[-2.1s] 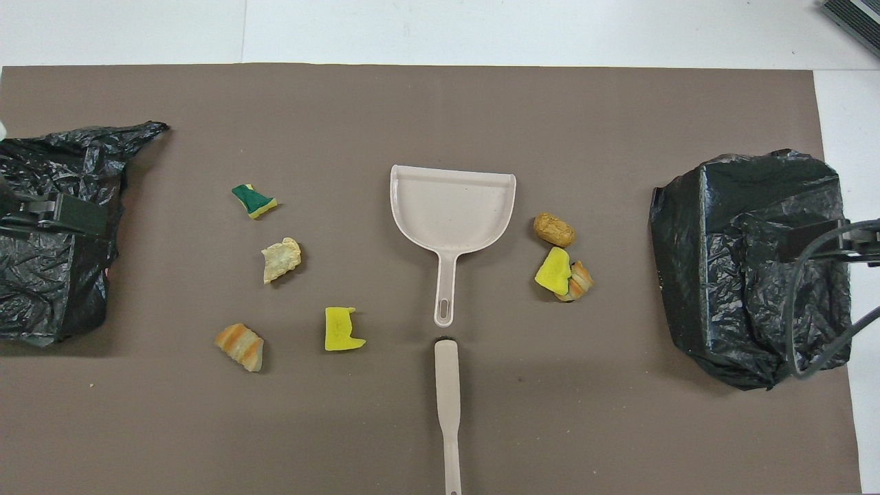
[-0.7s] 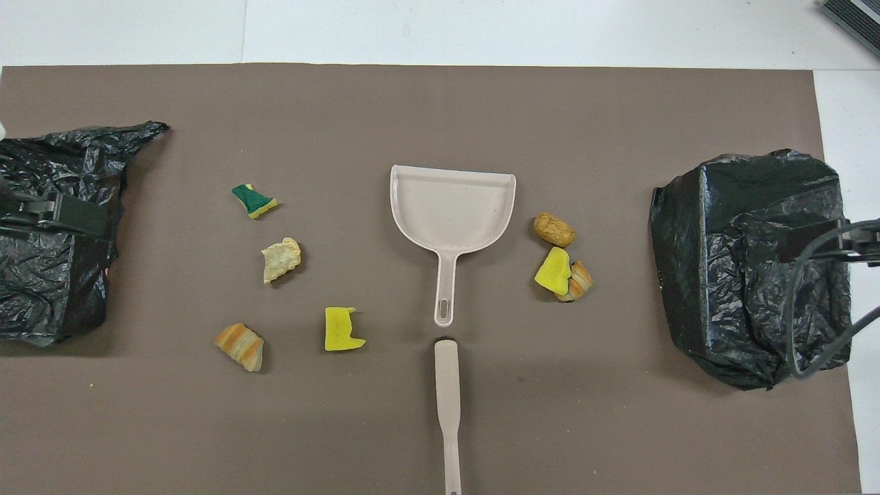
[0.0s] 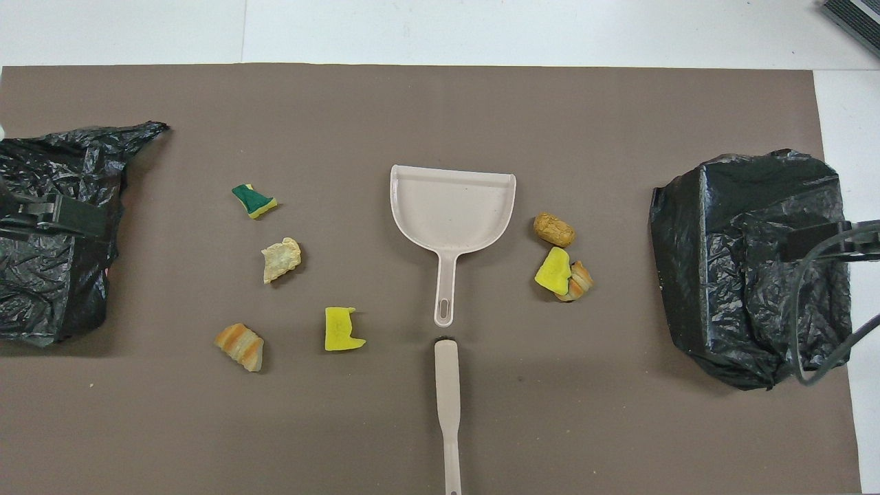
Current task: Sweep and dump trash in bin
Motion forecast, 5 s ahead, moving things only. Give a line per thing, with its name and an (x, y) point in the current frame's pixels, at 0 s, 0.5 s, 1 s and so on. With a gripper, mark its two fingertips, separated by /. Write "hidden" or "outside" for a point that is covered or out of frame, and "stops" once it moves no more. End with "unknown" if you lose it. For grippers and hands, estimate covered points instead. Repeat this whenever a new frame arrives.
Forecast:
beige hand brush: (448, 418) (448, 418) (448, 418) (448, 418) (448, 418) (448, 418) (449, 418) (440, 413) (393, 374) (318, 348) (235, 352)
robot's left gripper: (103, 232)/(25, 231) (137, 242)/(62, 238) (243, 272)/(175, 264) (365, 318)/(303, 313) (453, 407)/(396, 401) (483, 453)/(428, 446) (484, 457)/(436, 453) (459, 447)/(444, 447) (407, 410)/(392, 412) (334, 335)/(319, 339) (256, 370)/(239, 376)
robot's right gripper: (869, 250)/(787, 251) (867, 252)/(786, 253) (870, 237)/(788, 237) (870, 235)/(788, 235) (870, 234)/(788, 235) (867, 238)/(786, 239) (853, 247)/(774, 248) (850, 249)/(771, 249) (849, 249)/(770, 250) (722, 221)/(654, 218) (587, 211)/(532, 203)

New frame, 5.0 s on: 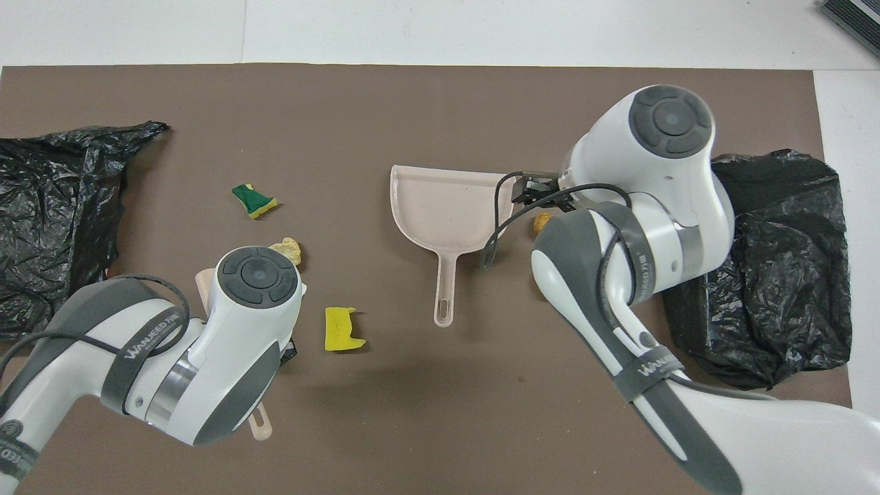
beige dustpan: (452, 223) (452, 223) (452, 223) (452, 223) (452, 223) (452, 245) (452, 268) (442, 316) (438, 323) (432, 325) (426, 327)
beige hand brush: (232, 352) (220, 396) (258, 366) (255, 326) (230, 285) (224, 260) (219, 236) (245, 278) (235, 278) (218, 277) (276, 304)
green and yellow sponge piece: (254, 201) (254, 201) (254, 201) (254, 201) (254, 201) (254, 202) (254, 203) (289, 242) (288, 243) (284, 242) (318, 246)
pale pastry piece: (280, 258) (280, 258) (280, 258) (284, 254) (287, 248) (287, 245) (286, 243) (306, 262) (322, 277) (322, 278) (333, 282)
orange-striped croissant piece: hidden hidden hidden (286, 307) (291, 301) (291, 301) (291, 301) (295, 308) (298, 319) (299, 319) (308, 327)
robot's left gripper: (254, 373)/(237, 379) (238, 418)/(222, 424) (275, 389)/(259, 393) (295, 345)/(279, 349) (244, 311)/(227, 313) (222, 257)/(207, 257) (221, 260)/(207, 258) (250, 307)/(236, 304) (232, 305)/(217, 302) (218, 300)/(204, 297) (275, 328)/(261, 326)
robot's right gripper: (583, 212)/(528, 203) (494, 245)/(443, 236) (472, 269)/(421, 263) (470, 297)/(426, 293) (457, 297)/(440, 296) (503, 274)/(485, 280) (535, 319)/(522, 334) (534, 352)/(525, 369) (529, 356)/(521, 373) (522, 356)/(515, 373) (515, 359)/(508, 376)

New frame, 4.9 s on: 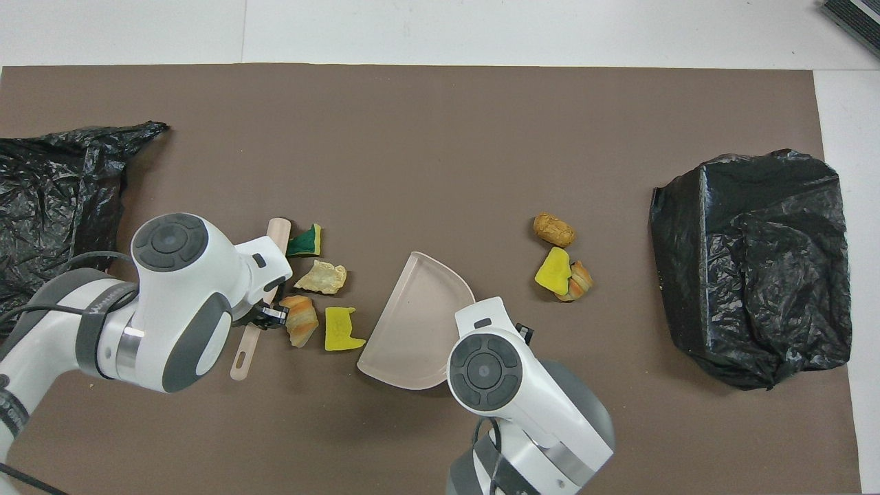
beige dustpan: (426, 327) (426, 327) (426, 327) (426, 327) (426, 327) (426, 327) (427, 324) (456, 300) (565, 259) (755, 249) (846, 283)
beige hand brush: (261, 296) (317, 328) (399, 368) (369, 347) (348, 351) (355, 363) (341, 351) (325, 331) (355, 348) (387, 381) (380, 384)
green and yellow sponge piece: (305, 241) (357, 263) (434, 287) (419, 283) (418, 283) (418, 283) (419, 280) (449, 254) (559, 209) (741, 195) (822, 231)
pale pastry piece: (322, 278) (364, 293) (442, 315) (441, 315) (441, 315) (441, 314) (443, 311) (475, 291) (584, 252) (771, 241) (858, 265)
orange-striped croissant piece: (300, 319) (334, 349) (375, 325) hidden (381, 325) (396, 322) (408, 318) (432, 293) (532, 249) (714, 236) (803, 275)
L-shaped yellow sponge piece: (342, 330) (366, 349) (430, 364) (419, 352) (418, 352) (426, 352) (433, 350) (459, 329) (560, 292) (748, 281) (848, 310)
robot's left gripper: (265, 320)/(251, 317) (326, 352)/(312, 350) (408, 393)/(394, 391) (353, 350)/(338, 351) (316, 360)/(301, 361) (379, 399)/(365, 397) (338, 366)/(323, 366) (337, 351)/(323, 351) (371, 371)/(356, 372) (400, 404)/(386, 406) (391, 383)/(359, 387)
robot's right gripper: (515, 359)/(508, 376) (515, 359)/(508, 376) (515, 359)/(508, 376) (515, 359)/(508, 376) (515, 359)/(508, 376) (516, 359)/(508, 376) (516, 359)/(508, 376) (533, 345)/(524, 362) (662, 321)/(648, 338) outside/(876, 332) outside

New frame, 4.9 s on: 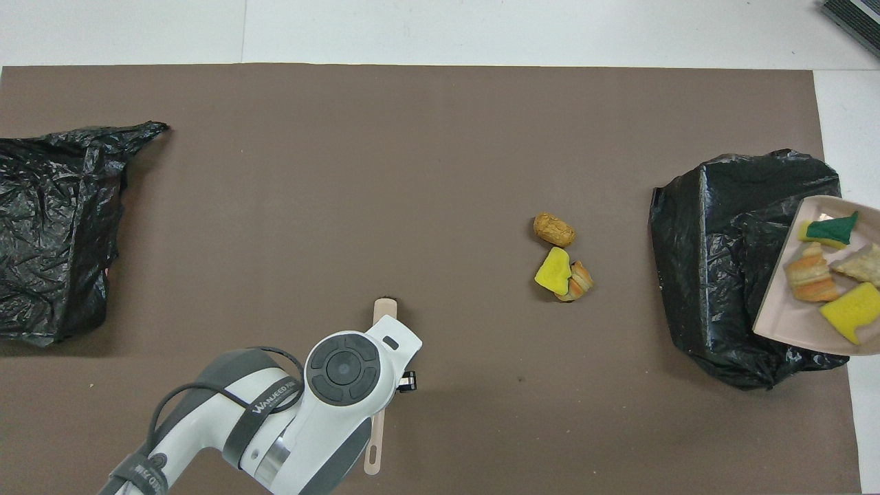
beige dustpan: (847, 283) (833, 285) (844, 301) (859, 316) (866, 334) (874, 330) (786, 253) (608, 174) (484, 122) (439, 124) (399, 153)
green and yellow sponge piece: (829, 230) (759, 238) (738, 247) (726, 252) (726, 252) (726, 252) hidden hidden (726, 252) stops
pale pastry piece: (865, 265) (799, 260) (771, 263) (753, 267) (749, 275) (794, 272) hidden hidden (796, 272) stops
orange-striped croissant piece: (811, 274) (737, 283) (727, 296) (720, 304) (720, 304) (720, 304) hidden (720, 304) stops
L-shaped yellow sponge piece: (855, 311) (791, 307) (768, 309) (755, 309) (755, 311) (760, 316) hidden (760, 316) stops
robot's left gripper: (391, 387)/(364, 390) (358, 314)/(303, 323) (245, 267)/(185, 271) (158, 265)/(95, 268) (104, 243)/(31, 246) stops
robot's right gripper: outside outside outside outside outside outside outside (675, 261)/(654, 272) (492, 201)/(474, 201) (429, 207)/(412, 206) (408, 230)/(391, 230)

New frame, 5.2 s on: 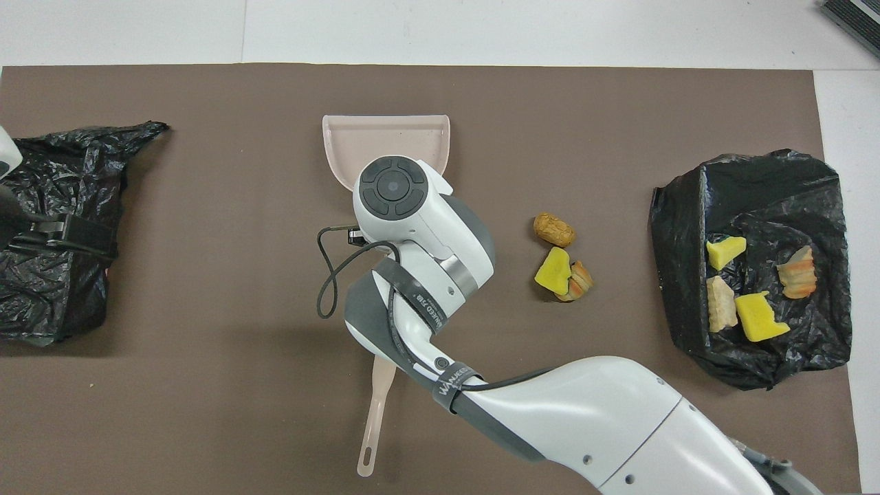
beige dustpan: (386, 169) (403, 158) stops
beige hand brush: (381, 384) (381, 384) (381, 384) (381, 384) (381, 384) (381, 384) (381, 384) (400, 383) (471, 367) (567, 325) (642, 267)
robot's left gripper: (108, 249)/(35, 248) (111, 251)/(38, 249) (106, 247)/(32, 246) (139, 235)/(66, 232) (245, 231)/(179, 228) (347, 203)/(288, 205) (399, 189)/(343, 191) (414, 192)/(359, 193) (429, 207)/(380, 207) (418, 208)/(392, 208) (411, 209)/(394, 209)
robot's right gripper: (401, 242)/(384, 243) (414, 229)/(395, 229) (432, 215)/(380, 214) (427, 301)/(364, 301) (414, 395)/(358, 396) (408, 418)/(354, 420) (392, 420)/(368, 420) (399, 419)/(384, 419) (476, 410)/(460, 411) (602, 362)/(585, 364) (660, 301)/(644, 303)

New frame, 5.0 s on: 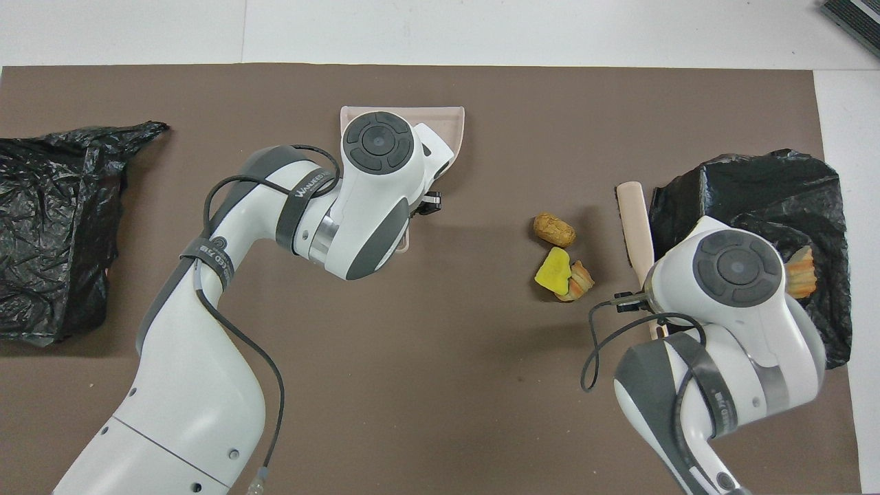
beige dustpan: (403, 159) (369, 153) (361, 163) (376, 211) (382, 252) (388, 253) (390, 253) (392, 252) (393, 252) (393, 252) (382, 236)
beige hand brush: (645, 265) (609, 278) (543, 289) (536, 285) (579, 303) (506, 306) (447, 279) (521, 245) (520, 236) (455, 257) (471, 265)
brown oval bread piece: (554, 230) (554, 230) (505, 232) (484, 230) (482, 229) (470, 226) (455, 202) (463, 223) (462, 224) (415, 239) (393, 228)
small yellow sponge wedge: (553, 271) (553, 271) (507, 275) (480, 275) (477, 275) (457, 274) (402, 275) (392, 274) (396, 275) (396, 276) (384, 264)
small striped croissant piece: (575, 282) (575, 282) (519, 297) (498, 300) (495, 300) (472, 301) (420, 296) (414, 292) (421, 290) (420, 290) (409, 278)
robot's left gripper: (410, 209)/(394, 209) (350, 204)/(332, 199) (307, 201)/(296, 187) (301, 218)/(300, 201) (313, 254)/(314, 236) (323, 261)/(322, 244) (324, 264)/(323, 247) (325, 267)/(323, 250) (330, 275)/(326, 258) (331, 277)/(327, 261) (321, 261)/(318, 245)
robot's right gripper: (660, 300)/(644, 302) (627, 308)/(613, 311) (555, 321)/(541, 324) (552, 313)/(538, 314) (598, 349)/(583, 350) (527, 349)/(513, 350) (445, 317)/(431, 316) (528, 293)/(513, 295) (563, 254)/(550, 259) (470, 292)/(456, 295) (478, 299)/(463, 300)

